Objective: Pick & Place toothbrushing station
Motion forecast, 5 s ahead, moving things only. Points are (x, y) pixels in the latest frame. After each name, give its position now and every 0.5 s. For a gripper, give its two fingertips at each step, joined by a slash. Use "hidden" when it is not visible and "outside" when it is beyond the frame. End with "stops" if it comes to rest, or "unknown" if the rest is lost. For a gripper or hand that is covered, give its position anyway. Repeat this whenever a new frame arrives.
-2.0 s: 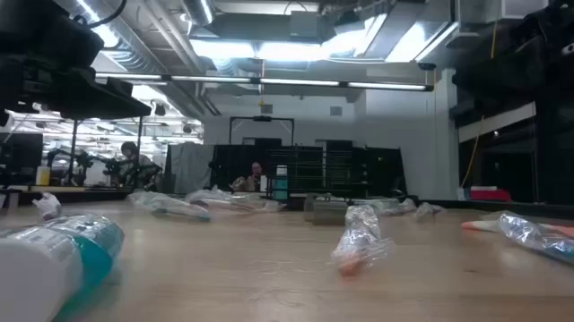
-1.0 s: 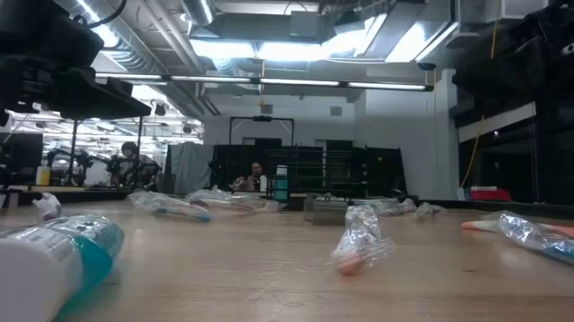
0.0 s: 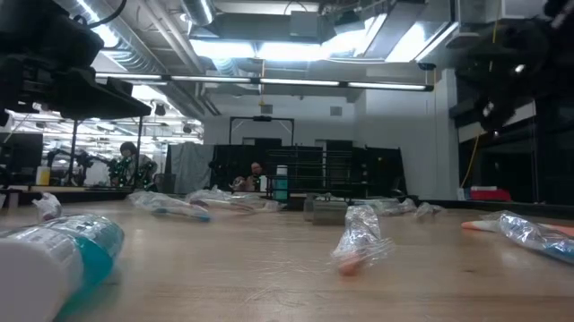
robot's left gripper: (149, 113)/(140, 112) (151, 111)/(142, 111) (165, 31)/(160, 16) outside outside outside outside outside outside outside outside
robot's right gripper: (466, 48)/(456, 68) (464, 3)/(454, 25) outside outside outside outside outside outside outside outside (326, 45)/(326, 53)

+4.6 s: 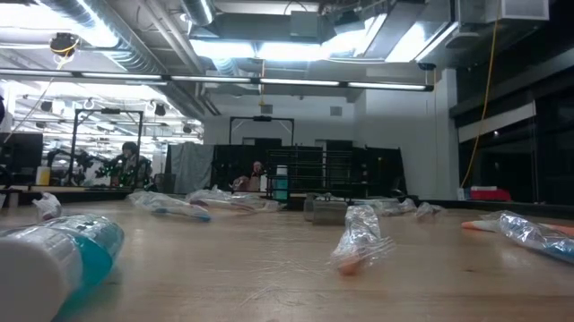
robot's right gripper: outside (316, 57)/(317, 64) (293, 117)/(296, 121) (288, 121)/(292, 125) (283, 140)/(288, 144) (281, 146)/(289, 150) (275, 144)/(283, 149) (286, 150)/(295, 153) (283, 150)/(289, 152) (285, 165)/(291, 167) (278, 168)/(285, 170)

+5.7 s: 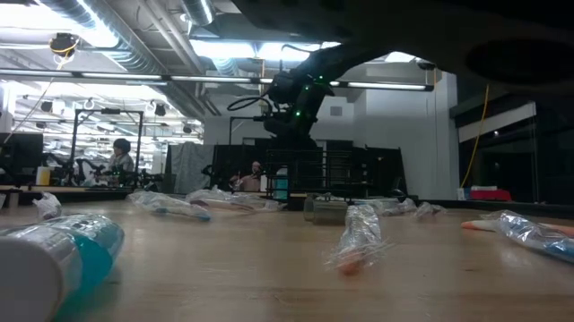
blue mouthwash bottle with white cap: (281, 183) (281, 183) (295, 180) (309, 118) (309, 100) (311, 103) (312, 116) (313, 135) (313, 154) (313, 167) (314, 177)
robot's right gripper: (277, 167)/(284, 169) (283, 169)/(286, 170) (293, 157)/(296, 159) (313, 96)/(315, 99) (310, 85)/(310, 90) (323, 88)/(323, 93) (317, 107)/(318, 110) (317, 119)/(319, 121) (315, 138)/(316, 139) (314, 145)/(315, 147) (313, 147)/(318, 151)

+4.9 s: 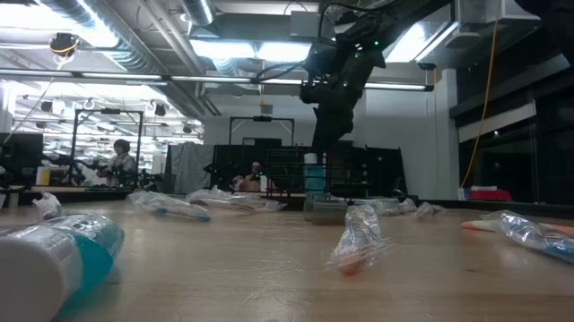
blue mouthwash bottle with white cap: (56, 267) (56, 267) (56, 267) (56, 267) (56, 267) (56, 267) (56, 267) (56, 267) (56, 267) (104, 252) hidden
robot's left gripper: outside outside outside outside outside outside (75, 44)/outside outside (134, 181)/outside (150, 285)/outside (336, 12)/(336, 6)
robot's right gripper: (314, 147)/(319, 151) (315, 127)/(317, 132) (324, 84)/(321, 94) (346, 112)/(341, 127) (354, 101)/(353, 121) outside outside outside outside outside outside

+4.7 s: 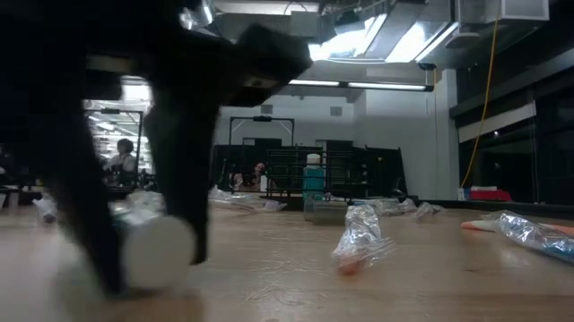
blue mouthwash bottle with white cap: (136, 241) hidden hidden (306, 113) (307, 139) (304, 164) (301, 180) stops
robot's left gripper: (189, 243)/(140, 259) outside (286, 37)/(293, 31) (309, 102)/(315, 98) (299, 125)/(306, 121) (298, 132)/(309, 128) (303, 124)/(317, 116) (331, 62)/(340, 47) (294, 120)/(314, 96) (308, 183)/(330, 163) (308, 185)/(327, 168)

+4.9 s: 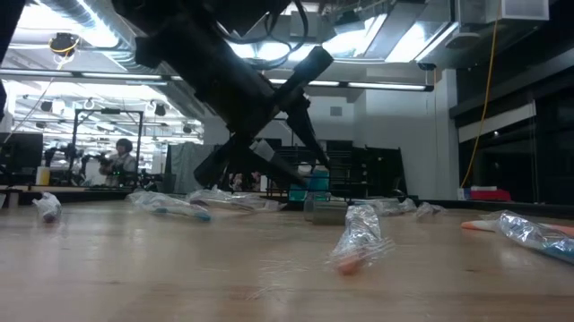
translucent grey plastic holder: (326, 210) (326, 210) (343, 210) (363, 136) (335, 100) (296, 75) (305, 113) (311, 133) (310, 140) (308, 145) (308, 148)
robot's left gripper: (308, 184)/(328, 167) (303, 191)/(323, 175) (335, 203)/(348, 189) (369, 130)/(371, 126) (299, 69)/(301, 68) (292, 72)/(293, 71) (300, 113)/(300, 113) (307, 126)/(307, 126) (306, 133)/(306, 133) (304, 139)/(303, 139) (304, 141)/(304, 141)

